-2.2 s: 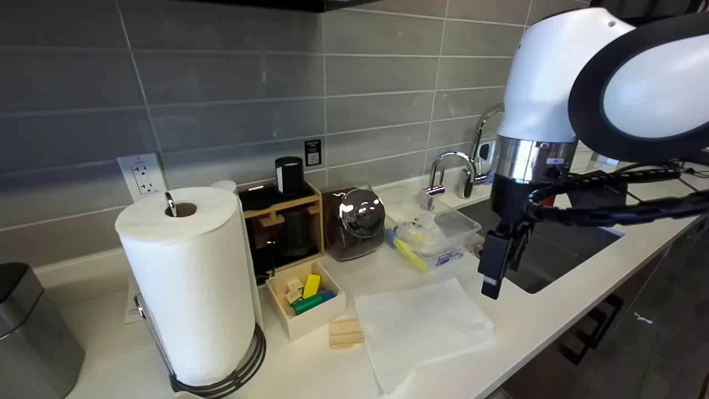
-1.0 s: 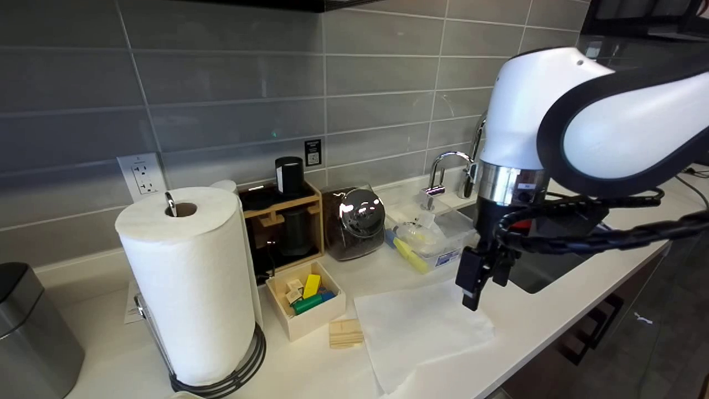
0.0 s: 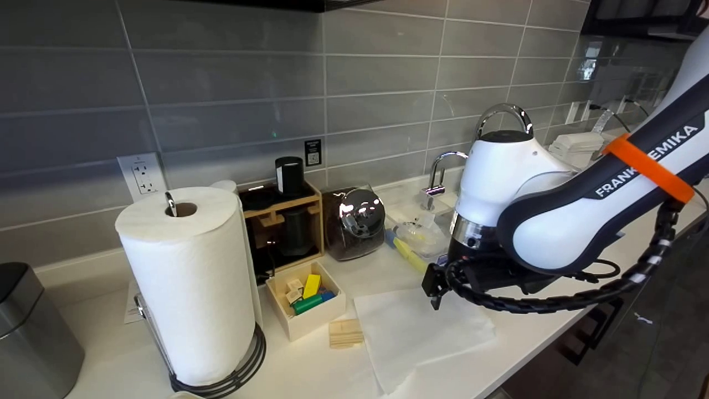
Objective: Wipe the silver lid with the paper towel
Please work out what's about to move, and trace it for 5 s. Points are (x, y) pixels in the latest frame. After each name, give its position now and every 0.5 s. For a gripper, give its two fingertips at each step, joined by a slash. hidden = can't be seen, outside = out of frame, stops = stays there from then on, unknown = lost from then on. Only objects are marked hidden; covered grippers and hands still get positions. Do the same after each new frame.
white paper towel sheet: (420, 327) (420, 327) (420, 327) (416, 327) (407, 323) (398, 309) (386, 280) (377, 244) (362, 216) (351, 209) (351, 205)
gripper: (474, 299)/(436, 307) (463, 302)/(427, 309) (451, 316)/(418, 326) (436, 319)/(415, 327) (422, 319)/(420, 320) (416, 306)/(415, 306) (401, 249)/(400, 249) (397, 246)/(397, 246) (383, 200)/(382, 200) (369, 201)/(369, 201) (369, 199)/(369, 199)

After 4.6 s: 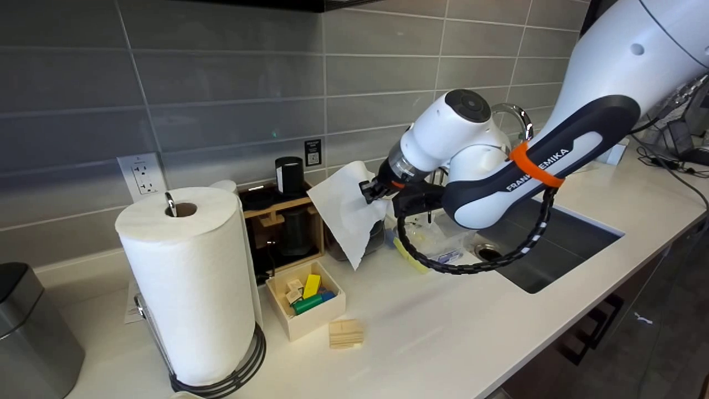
white paper towel sheet: (349, 208) (351, 204) (356, 198) (360, 198) (367, 209) (369, 220) (366, 220) stops
gripper: (368, 201)/(368, 201) (370, 200)/(369, 200) (371, 203)/(371, 204) (373, 211)/(373, 211) (373, 224)/(372, 224) (364, 236)/(364, 236) (360, 231)/(359, 231) (355, 218)/(355, 218) (354, 215)/(354, 215) (356, 210)/(356, 210) (354, 218)/(353, 218)

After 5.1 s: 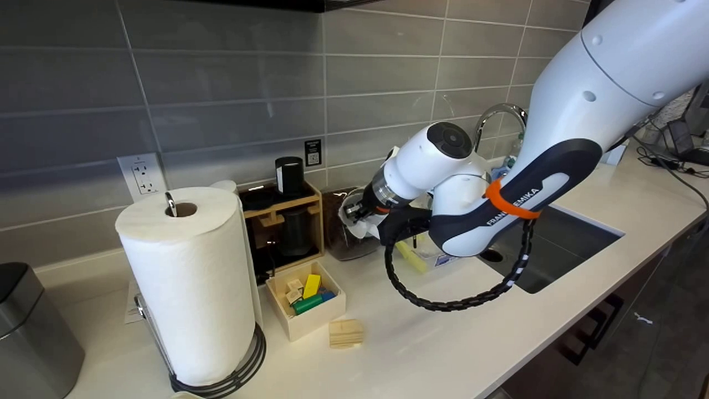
white paper towel sheet: (361, 218) (362, 221) (373, 224) (379, 216) (376, 217) (367, 224) (359, 228) (359, 242) (391, 264) (414, 287) (421, 300)
gripper: (353, 220)/(352, 220) (355, 225)/(355, 226) (375, 230)/(375, 230) (389, 219)/(388, 219) (385, 220)/(385, 220) (378, 233)/(378, 233) (366, 234)/(366, 234) (361, 253)/(360, 253) (402, 262)/(401, 262) (427, 283)/(427, 283) (439, 292)/(429, 296)

